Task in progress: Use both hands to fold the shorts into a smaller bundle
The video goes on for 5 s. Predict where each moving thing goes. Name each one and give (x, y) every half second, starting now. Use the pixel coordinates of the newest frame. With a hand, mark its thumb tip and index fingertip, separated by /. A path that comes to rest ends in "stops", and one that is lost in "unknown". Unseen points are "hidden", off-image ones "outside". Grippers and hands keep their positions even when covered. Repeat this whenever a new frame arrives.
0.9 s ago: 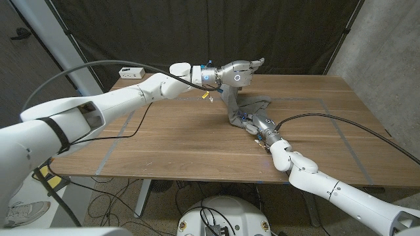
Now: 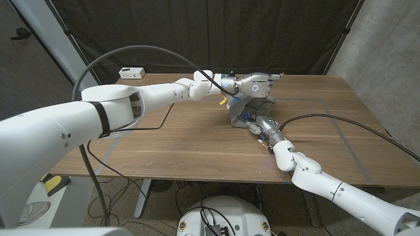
left robot hand: (262, 95)/(270, 90) (265, 99)/(272, 94) (267, 104)/(275, 98) (265, 101)/(273, 95) (264, 100)/(272, 93) (263, 99)/(272, 92) (254, 91)/(265, 82) (243, 82)/(255, 70) (232, 75)/(242, 60) (220, 72)/(223, 53) (208, 69)/(205, 47)
right robot hand: (245, 123)/(241, 115) (244, 123)/(241, 115) (244, 123)/(241, 115) (246, 126)/(244, 117) (249, 127)/(248, 117) (259, 129)/(257, 119) (265, 125)/(264, 116) (270, 119)/(269, 111) (273, 113)/(273, 105) (273, 107)/(274, 99) (274, 100)/(275, 94)

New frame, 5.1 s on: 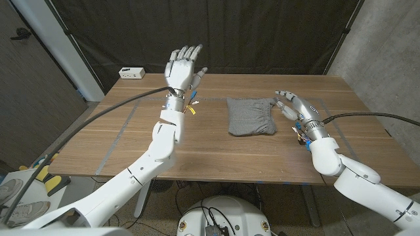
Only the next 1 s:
left robot hand: (206, 68)/(201, 45) (196, 67)/(183, 49) (191, 70)/(178, 59)

